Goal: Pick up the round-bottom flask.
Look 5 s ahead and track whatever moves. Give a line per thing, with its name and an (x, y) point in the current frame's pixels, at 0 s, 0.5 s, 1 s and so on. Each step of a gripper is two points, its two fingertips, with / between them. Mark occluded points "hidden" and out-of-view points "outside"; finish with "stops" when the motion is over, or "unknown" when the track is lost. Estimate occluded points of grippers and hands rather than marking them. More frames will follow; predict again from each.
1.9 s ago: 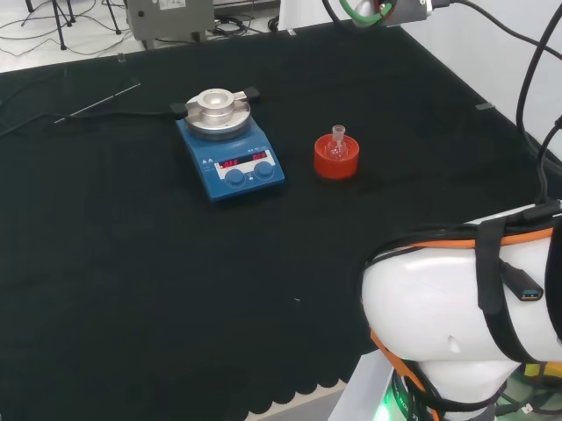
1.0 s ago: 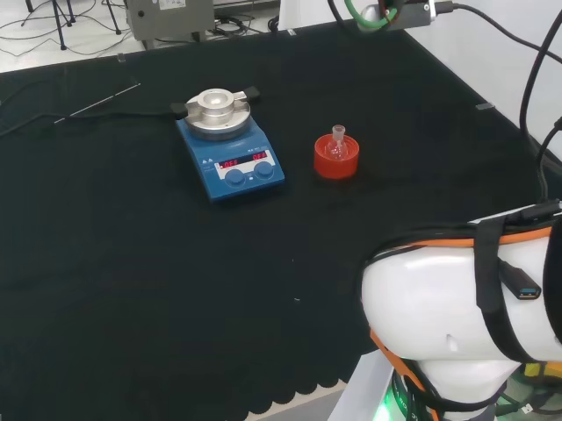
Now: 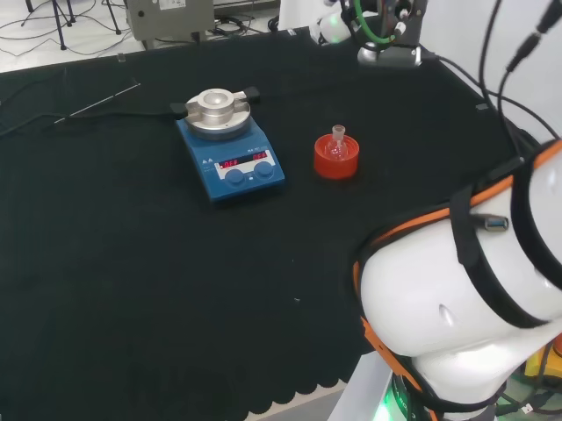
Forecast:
robot gripper: (314, 35)/(328, 2) (313, 70)/(328, 40) (313, 82)/(328, 54) (321, 100)/(338, 73) (328, 112)/(345, 85) (333, 128)/(349, 103) (332, 138)/(347, 112) (330, 140)/(343, 118) (330, 140)/(341, 120) (331, 140)/(339, 123) (331, 140)/(337, 126)

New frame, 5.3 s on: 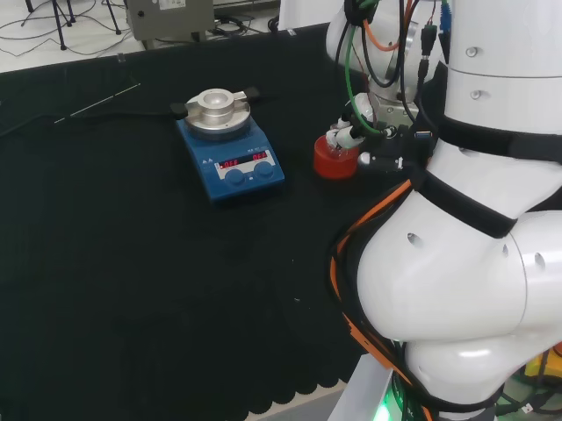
robot gripper: (331, 139)/(336, 128) (334, 135)/(337, 128) (332, 139)/(336, 125) (328, 144)/(335, 122) (324, 147)/(330, 125) (319, 151)/(325, 129) (317, 153)/(322, 133) (315, 154)/(319, 137) (314, 155)/(316, 140) (315, 152)/(317, 140) (317, 146)/(319, 135)

